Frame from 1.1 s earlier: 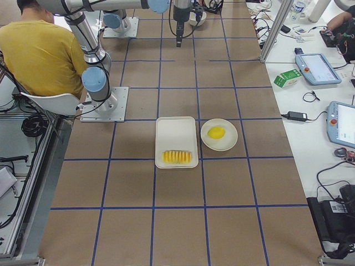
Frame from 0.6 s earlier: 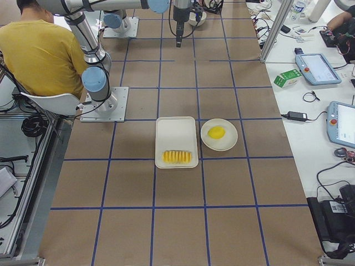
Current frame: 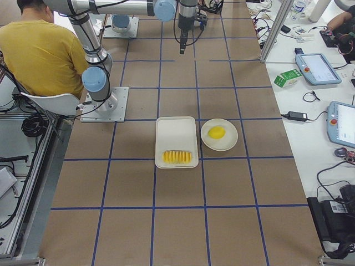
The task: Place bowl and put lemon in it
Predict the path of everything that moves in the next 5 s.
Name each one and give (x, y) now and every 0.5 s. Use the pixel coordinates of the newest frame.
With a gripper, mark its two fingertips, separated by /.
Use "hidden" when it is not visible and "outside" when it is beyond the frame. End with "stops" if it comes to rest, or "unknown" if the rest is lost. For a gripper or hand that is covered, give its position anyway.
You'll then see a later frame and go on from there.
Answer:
white bowl: (196, 18) (196, 18) (196, 18) (196, 18) (197, 23) (197, 32) (197, 46) hidden hidden hidden hidden
yellow lemon: (216, 132) (216, 132) (216, 132) (216, 132) (216, 132) (216, 132) (216, 132) (216, 121) (216, 104) (216, 87) (212, 74)
right gripper: (182, 54)/(182, 49) (195, 85)/(196, 80) (208, 115)/(210, 109) (214, 127)/(215, 120) (216, 133)/(216, 126) (216, 136)/(216, 129) (216, 137)/(216, 130) (216, 127)/(216, 120) (214, 110)/(215, 103) (213, 94)/(214, 87) (209, 80)/(210, 73)
left gripper: outside outside (196, 15)/(196, 12) (196, 15)/(196, 12) (197, 20)/(197, 18) (197, 28)/(197, 26) (195, 42)/(195, 39) (196, 38)/(196, 36) (197, 26)/(197, 24) (198, 15)/(198, 11) outside

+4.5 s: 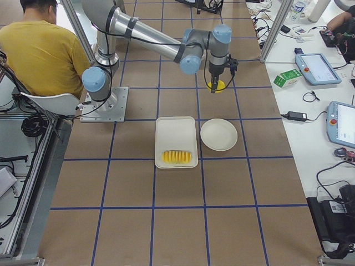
yellow lemon: (216, 86) (211, 73) (206, 60) (202, 50) (200, 50) (198, 51) stops
right gripper: (213, 93)/(214, 86) (208, 79)/(209, 72) (204, 65)/(204, 59) (200, 54)/(200, 49) (197, 54)/(198, 49) (196, 55)/(197, 50) (196, 56)/(197, 51) (196, 55)/(197, 50) (196, 54)/(196, 48) (193, 53)/(194, 47) (190, 52)/(191, 47)

